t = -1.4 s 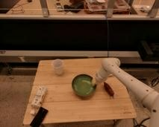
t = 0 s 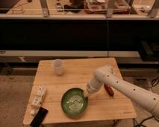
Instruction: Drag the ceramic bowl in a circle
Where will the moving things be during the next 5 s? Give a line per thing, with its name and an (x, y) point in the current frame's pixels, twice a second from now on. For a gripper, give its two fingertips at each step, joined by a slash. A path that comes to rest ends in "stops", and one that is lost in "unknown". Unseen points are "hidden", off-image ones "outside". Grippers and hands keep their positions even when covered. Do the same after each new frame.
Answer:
green ceramic bowl: (75, 102) (71, 95) (67, 89) (70, 85) (77, 84) (84, 87) (87, 92) (88, 99) (79, 102) (68, 100) (63, 93)
robot's right gripper: (86, 95)/(85, 96) (78, 90)/(78, 90) (75, 83)/(74, 84) (80, 79)/(79, 79) (89, 81)/(88, 81) (95, 84)/(94, 85) (100, 90)/(99, 90) (101, 95)/(100, 95) (91, 99)/(91, 99) (79, 92)/(78, 93) (73, 85)/(72, 86)

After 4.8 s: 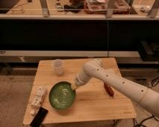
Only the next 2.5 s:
green ceramic bowl: (62, 96) (64, 89) (71, 85) (84, 86) (89, 90) (91, 92)
robot's right gripper: (74, 88)/(73, 88) (74, 82)/(74, 83) (81, 81)/(81, 81) (96, 84)/(95, 84) (99, 89)/(98, 89) (101, 92)/(100, 92)

